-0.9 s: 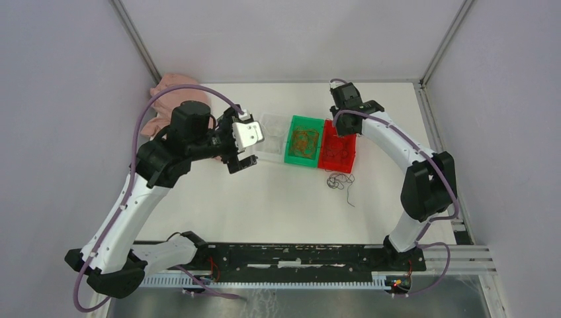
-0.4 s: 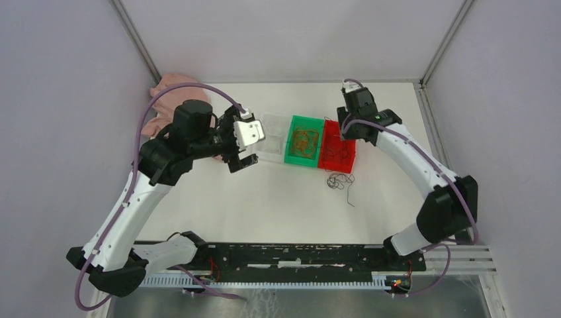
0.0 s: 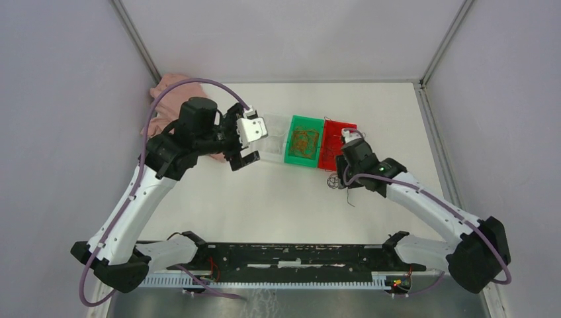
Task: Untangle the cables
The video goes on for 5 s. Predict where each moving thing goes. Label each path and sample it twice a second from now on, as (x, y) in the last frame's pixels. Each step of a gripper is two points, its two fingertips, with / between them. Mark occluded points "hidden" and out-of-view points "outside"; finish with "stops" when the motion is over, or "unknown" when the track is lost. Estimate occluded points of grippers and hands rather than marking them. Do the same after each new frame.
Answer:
thin black cable: (341, 183) (336, 180) (330, 181) (329, 179) (322, 182) (309, 182) (293, 172) (290, 153) (316, 144) (339, 145) (339, 145)
robot's left gripper: (249, 126)/(259, 155) (249, 127)/(258, 156) (248, 128)/(257, 157) (248, 129)/(257, 158) (248, 128)/(257, 158) (249, 132)/(257, 162) (255, 150)/(260, 180) (263, 155)/(269, 181) (254, 146)/(264, 172) (238, 138)/(253, 160) (224, 136)/(241, 153)
robot's right gripper: (340, 181)/(352, 179) (331, 183)/(336, 182) (315, 193)/(315, 193) (334, 183)/(345, 183) (333, 188)/(333, 188) (327, 181)/(327, 181) (307, 167)/(307, 167) (296, 150)/(296, 150) (339, 125)/(339, 125) (345, 136)/(345, 136) (338, 143)/(351, 142)

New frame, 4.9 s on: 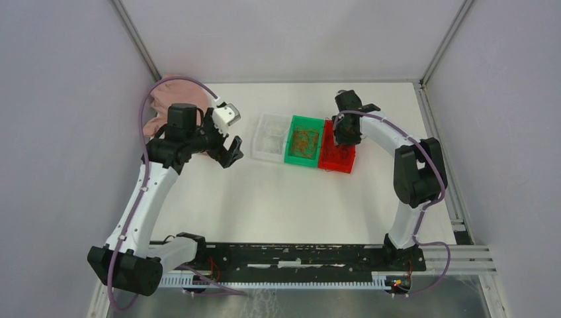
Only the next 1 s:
robot's left gripper: (226, 136)/(243, 154) (208, 136)/(227, 146) (209, 153)/(229, 157)
robot's right gripper: (339, 145)/(348, 145) (358, 113)/(386, 115) (396, 159)/(421, 168)

